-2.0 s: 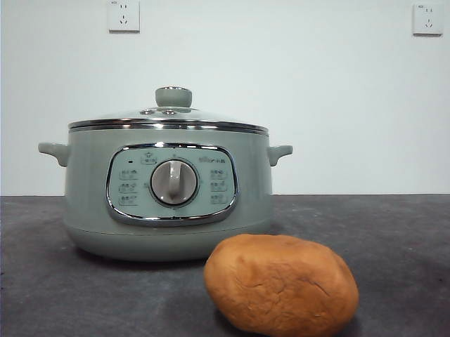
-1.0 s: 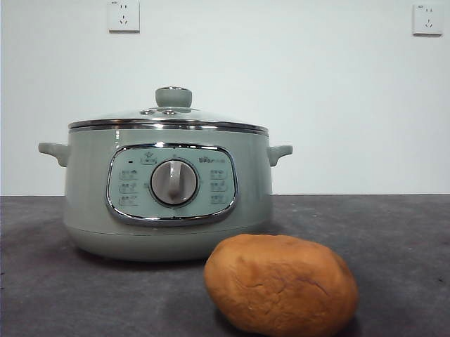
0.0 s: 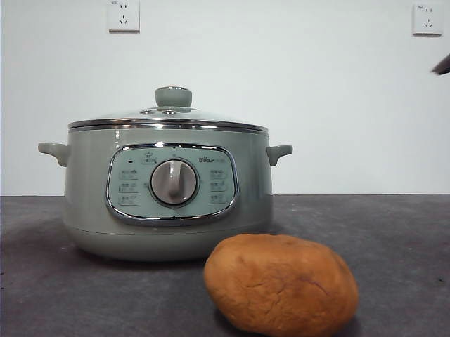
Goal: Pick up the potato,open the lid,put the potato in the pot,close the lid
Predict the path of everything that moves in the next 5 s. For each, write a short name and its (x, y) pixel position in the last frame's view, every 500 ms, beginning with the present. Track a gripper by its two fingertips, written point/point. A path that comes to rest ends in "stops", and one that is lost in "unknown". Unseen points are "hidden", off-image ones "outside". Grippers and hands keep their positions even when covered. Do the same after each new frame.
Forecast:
brown potato: (281, 285) (281, 285) (281, 285) (281, 285) (281, 285) (325, 135) (386, 14) (395, 18) (328, 29) (211, 67) hidden
glass pot lid with green knob: (169, 117) (169, 117) (169, 117) (169, 117) (169, 117) (169, 117) (169, 117) (169, 117) (146, 86) (70, 72) (21, 72)
left gripper: outside outside outside outside (14, 69)/(52, 13) (109, 62)/(151, 30) (160, 96)/(201, 81) (161, 107)/(192, 106) (141, 69)/(172, 69) (62, 49)/(93, 53) (10, 55)/(44, 57)
right gripper: (408, 0)/(434, 72) (309, 36)/(369, 112) (255, 158)/(321, 187) (229, 257)/(297, 245) (253, 320)/(309, 281) (288, 143)/(360, 141) (344, 0)/(415, 21) (353, 3)/(424, 27) (280, 22)/(366, 39) (178, 67)/(237, 79) (140, 175)/(201, 185)

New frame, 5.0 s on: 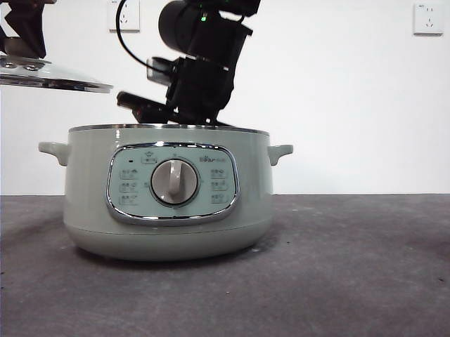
glass pot lid with green knob: (21, 72) (26, 75) (88, 88) (147, 101) (165, 113) (171, 117) stops
left gripper: (10, 55)/(44, 57) (15, 58)/(49, 59) (78, 69)/(111, 70) (140, 84)/(173, 84) (157, 102)/(189, 101) (160, 107)/(199, 106) (74, 37)/(117, 51) (10, 0)/(47, 9) outside outside outside
right gripper: (141, 177)/(200, 186) (133, 132)/(212, 150) (245, 14)/(316, 25) outside outside outside outside outside outside outside outside

